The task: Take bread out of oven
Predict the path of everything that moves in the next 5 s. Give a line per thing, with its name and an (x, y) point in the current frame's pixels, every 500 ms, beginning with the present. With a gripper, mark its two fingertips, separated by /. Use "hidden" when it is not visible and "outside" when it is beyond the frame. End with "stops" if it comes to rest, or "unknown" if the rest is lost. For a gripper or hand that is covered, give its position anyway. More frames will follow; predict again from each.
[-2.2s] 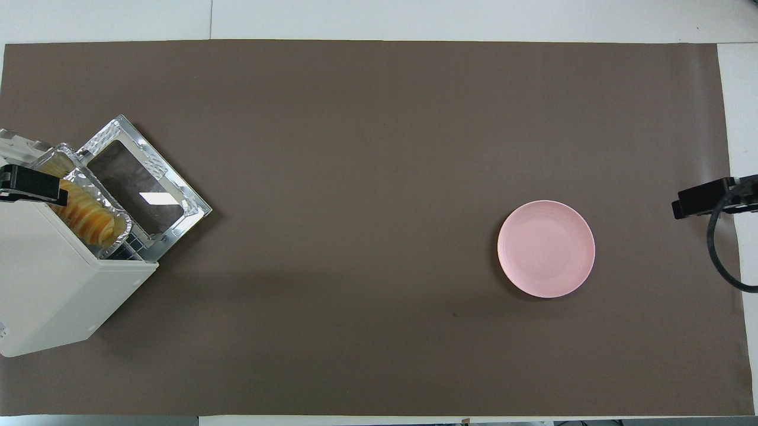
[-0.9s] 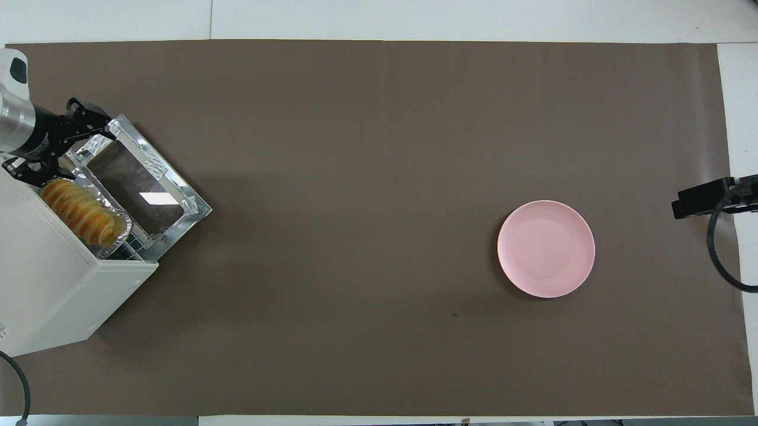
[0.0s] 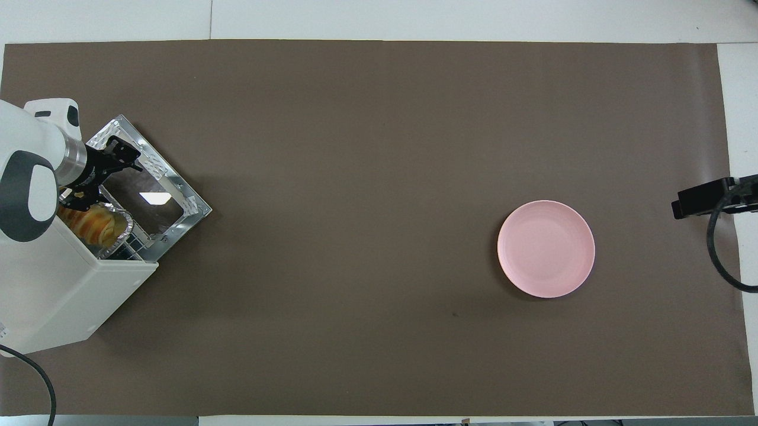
foil tray: (80, 204) (103, 202) (193, 150) (308, 166) (315, 176) stops
golden ridged bread: (80, 209) (104, 203) (195, 147) (310, 168) (316, 177) stops
robot's left gripper: (135, 166)/(107, 196) (127, 184)/(126, 186) (224, 129)/(223, 130) (338, 180)/(337, 180) (343, 184)/(337, 184) (323, 149)/(281, 159) (150, 144)/(93, 163) (67, 195)/(0, 214) (68, 205)/(0, 220) (85, 206)/(18, 219) (84, 210)/(18, 221)
robot's right gripper: (752, 203)/(680, 209) (752, 203)/(680, 209) (752, 203)/(680, 209) (752, 203)/(680, 209) (747, 215)/(676, 222) (741, 215)/(670, 223) (566, 188)/(506, 191) (421, 169)/(373, 164) (375, 162)/(332, 159) (365, 173)/(324, 175) (351, 172)/(339, 172)

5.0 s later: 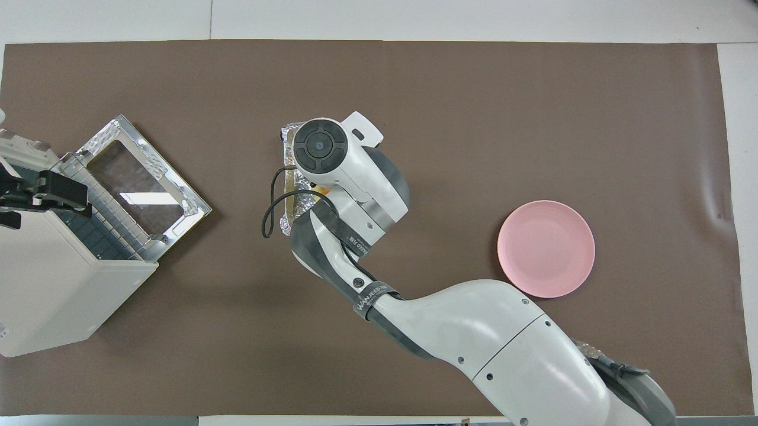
foil tray: (315, 179) (326, 172) (399, 132) (521, 106) (535, 118) stops
golden ridged bread: (316, 180) (326, 173) (400, 133) (519, 110) (531, 121) (531, 121) (531, 121) (531, 123) (539, 137) (563, 177) (549, 244)
robot's right gripper: (352, 172)/(338, 173) (353, 167)/(353, 167) (435, 126)/(434, 126) (551, 97)/(550, 97) (558, 114)/(556, 115) (573, 118)/(536, 126) (558, 118)/(517, 127) (544, 124)/(522, 129) (548, 137)/(541, 138) (572, 181)/(567, 182) (551, 256)/(546, 257)

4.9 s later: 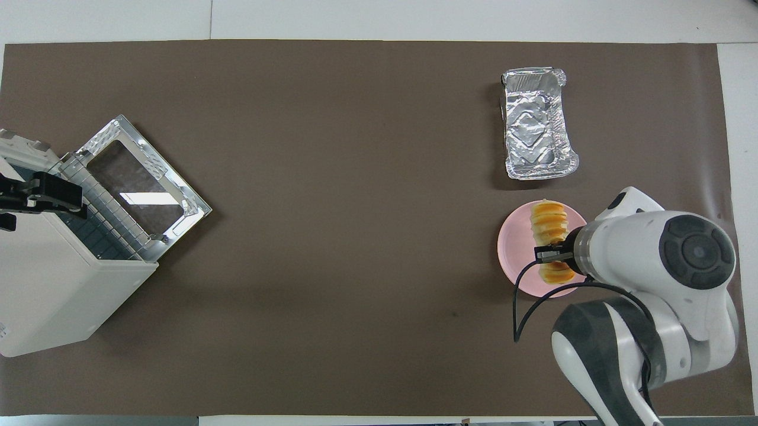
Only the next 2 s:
golden ridged bread: (552, 243) (535, 251) stops
robot's right gripper: (557, 249)/(552, 249) (537, 261)/(533, 262) (545, 256)/(526, 259) (636, 218)/(581, 231) (746, 213)/(679, 226)

